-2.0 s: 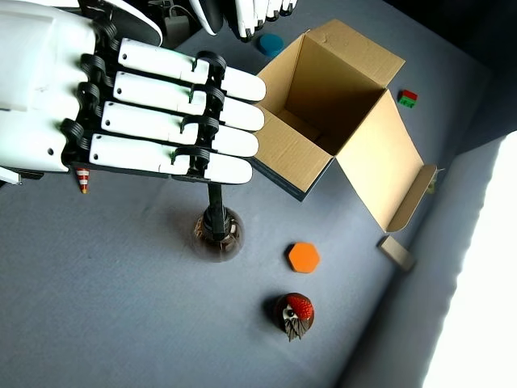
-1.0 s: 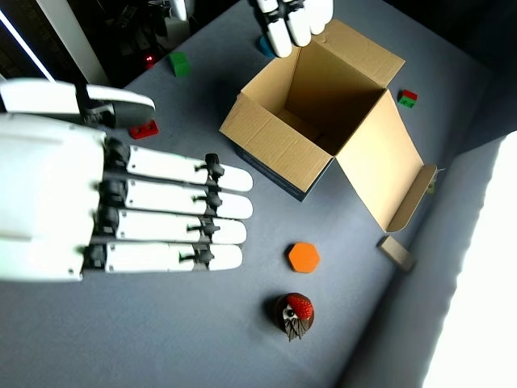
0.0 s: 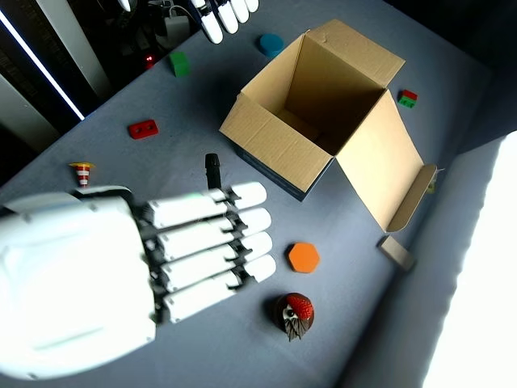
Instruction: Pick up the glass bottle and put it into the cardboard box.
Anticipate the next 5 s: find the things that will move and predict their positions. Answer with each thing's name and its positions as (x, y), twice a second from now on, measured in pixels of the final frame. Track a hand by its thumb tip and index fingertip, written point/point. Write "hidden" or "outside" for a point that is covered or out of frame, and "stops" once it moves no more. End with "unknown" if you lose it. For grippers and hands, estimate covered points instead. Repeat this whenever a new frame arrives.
brown glass spray bottle: (217, 220) (217, 220) (217, 220) (217, 220) (217, 220) (217, 220) (213, 220) (208, 224) (203, 227) (210, 181) (226, 137)
left robot hand: (131, 196)/(265, 192) (158, 220)/(277, 232) (179, 210)/(291, 218) (187, 209)/(295, 218) (189, 208)/(294, 216) (189, 208)/(293, 216) (193, 216)/(261, 222) (186, 230)/(237, 230) (168, 242)/(232, 228) (169, 173)/(245, 160) (196, 120)/(271, 107)
right robot hand: (128, 11)/(217, 43) (120, 24)/(203, 57) (106, 39)/(183, 72) (135, 52)/(209, 75) (143, 63)/(215, 82) (151, 69)/(223, 86) (158, 74)/(229, 91) (164, 79)/(235, 96) (168, 82)/(238, 100) stops

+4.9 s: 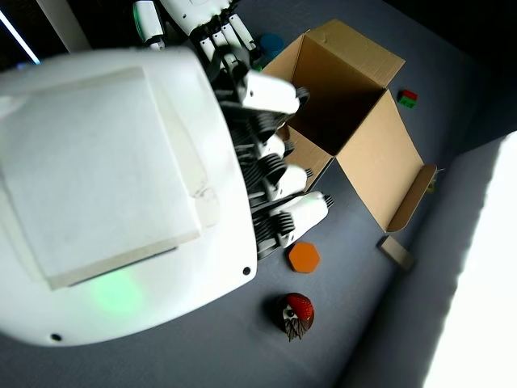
brown glass spray bottle: (226, 137) hidden hidden hidden (322, 91) (322, 95) (323, 102) (325, 107) (326, 107) (331, 103) (325, 102)
left robot hand: (184, 129)/(260, 116) (240, 90)/(310, 76) (291, 73)/(343, 50) (295, 81)/(343, 55) (303, 89)/(349, 61) (305, 106)/(343, 71) (310, 120)/(346, 81) (314, 129)/(348, 88) (310, 119)/(357, 80) (296, 83)/(376, 54) (206, 60)/(314, 56)
right robot hand: (168, 82)/(238, 100) (168, 82)/(238, 100) (168, 82)/(238, 100) (168, 82)/(238, 100) (168, 82)/(237, 100) (168, 82)/(238, 100) (168, 82)/(238, 100) (168, 82)/(238, 100) (167, 82)/(237, 100) (160, 79)/(232, 98) (128, 67)/(211, 94)

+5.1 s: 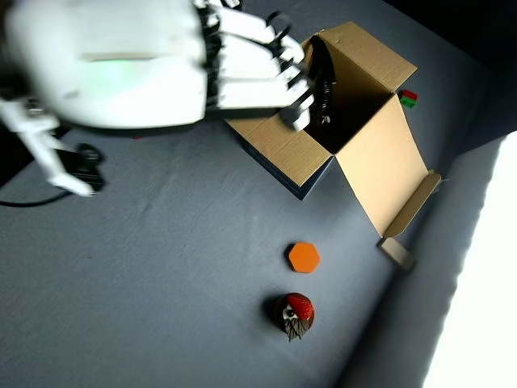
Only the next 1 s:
left robot hand: (184, 57)/(297, 58) (142, 102)/(187, 191) (141, 115)/(163, 165)
right robot hand: (121, 65)/(206, 93) (89, 53)/(182, 94) (124, 72)/(174, 88)

